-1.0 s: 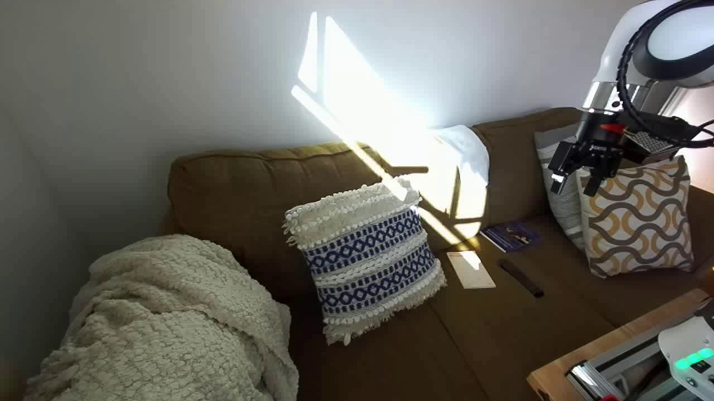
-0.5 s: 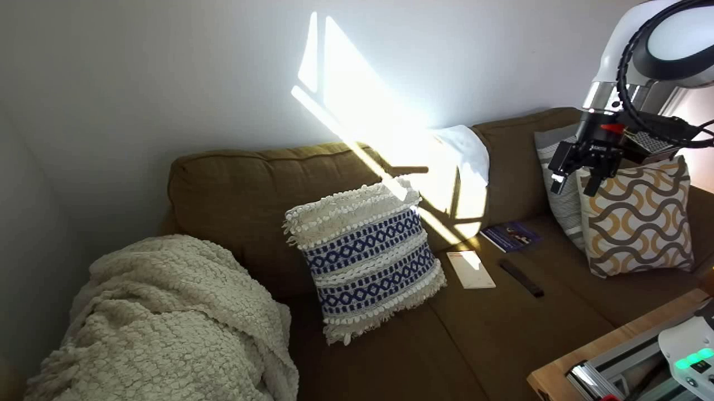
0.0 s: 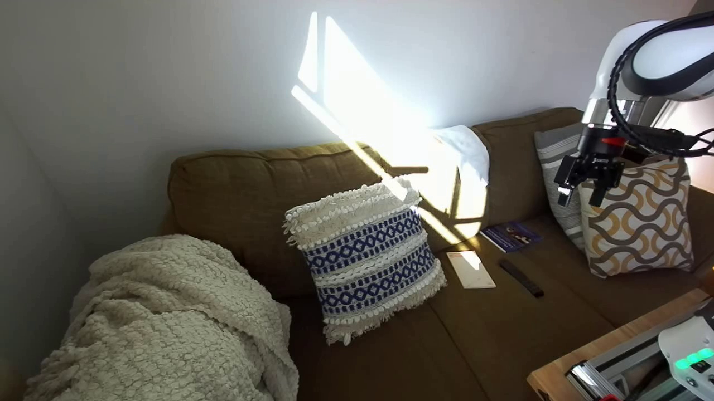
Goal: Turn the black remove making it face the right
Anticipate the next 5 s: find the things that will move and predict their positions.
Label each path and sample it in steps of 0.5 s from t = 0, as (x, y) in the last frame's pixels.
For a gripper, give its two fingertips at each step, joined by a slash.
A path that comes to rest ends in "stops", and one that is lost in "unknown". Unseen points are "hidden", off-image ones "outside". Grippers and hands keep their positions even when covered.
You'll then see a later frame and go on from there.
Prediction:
gripper: (592, 205)/(564, 205) (580, 205)/(558, 212) (579, 211)/(558, 218) (576, 230)/(553, 236) (564, 241)/(542, 246) (562, 241)/(540, 245) (563, 261)/(543, 266) (562, 273)/(542, 278) (555, 273)/(536, 278) (540, 276)/(522, 281) (530, 275)/(513, 280)

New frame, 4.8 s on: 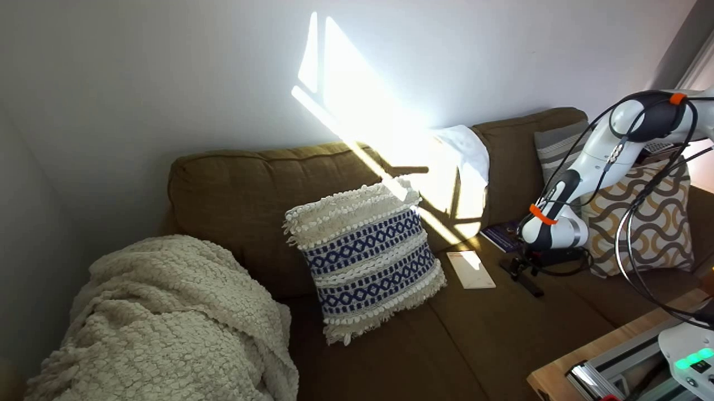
gripper: (532, 275)/(514, 280) (525, 277)/(511, 280) (524, 274)/(509, 277) (519, 275)/(510, 276) (523, 270)/(512, 270) (532, 271)/(520, 267) (540, 277)/(527, 271) (543, 282)/(531, 275) (537, 283)/(526, 276) (539, 278)/(518, 265) (544, 264)/(518, 256)

